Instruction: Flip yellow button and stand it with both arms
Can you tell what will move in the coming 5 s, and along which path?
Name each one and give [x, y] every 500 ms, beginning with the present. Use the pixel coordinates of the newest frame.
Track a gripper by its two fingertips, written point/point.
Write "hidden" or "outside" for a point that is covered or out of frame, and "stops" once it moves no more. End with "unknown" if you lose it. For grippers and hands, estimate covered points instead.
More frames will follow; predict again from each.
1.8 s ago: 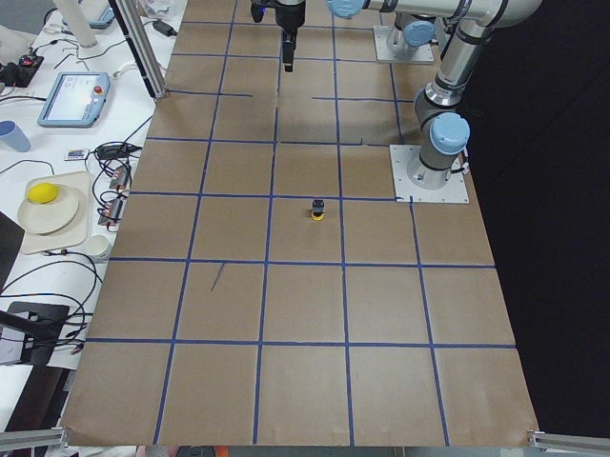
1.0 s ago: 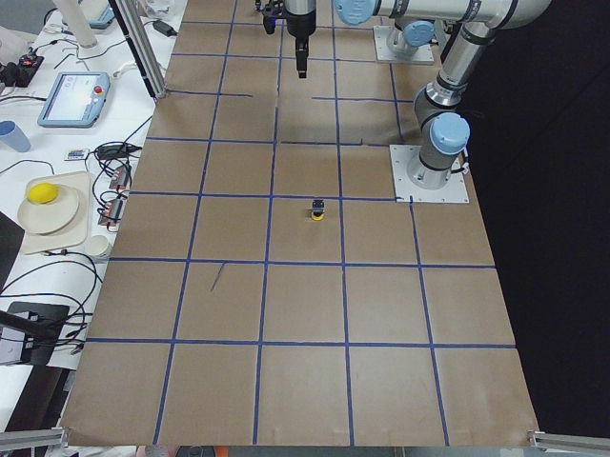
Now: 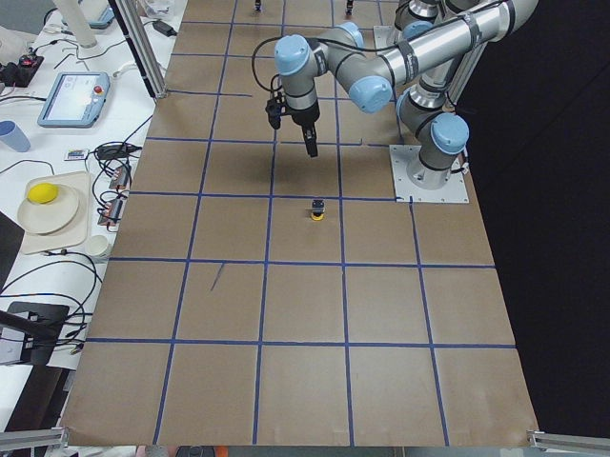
yellow button with black body: [317, 209] [317, 209] [317, 209] [316, 207] [312, 197] [308, 187] [304, 178] hidden hidden hidden hidden
robot's left gripper: [315, 156]/[311, 133] [317, 198]/[316, 175] [313, 218]/[315, 195] [318, 219]/[320, 198] [319, 215]/[321, 202] [316, 210]/[317, 202] [305, 174]/[305, 166] [291, 105]/[291, 97] [300, 42]/[299, 32] outside outside

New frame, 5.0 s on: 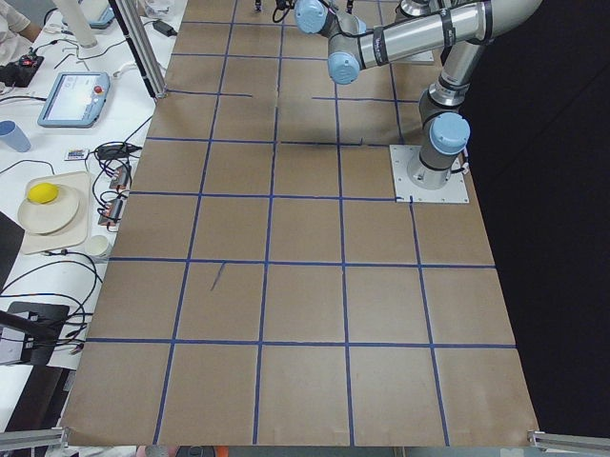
robot's left gripper: outside outside outside outside outside outside outside outside outside [269, 22]/outside [258, 45]/[252, 14]

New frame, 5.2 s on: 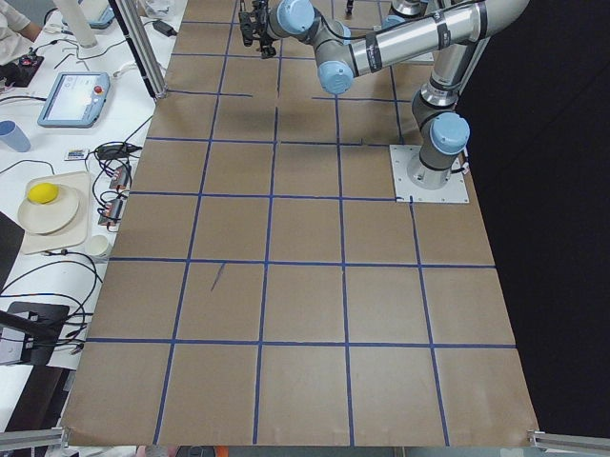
robot's left gripper: [258, 51]/[253, 21] [263, 69]/[258, 42] [285, 69]/[280, 47] [287, 71]/[284, 52] [290, 64]/[291, 45] [291, 61]/[291, 43] [290, 61]/[291, 42] stops
robot's right gripper: outside outside outside outside [294, 2]/outside [294, 6]/[294, 1] [295, 7]/outside [298, 6]/outside outside outside outside

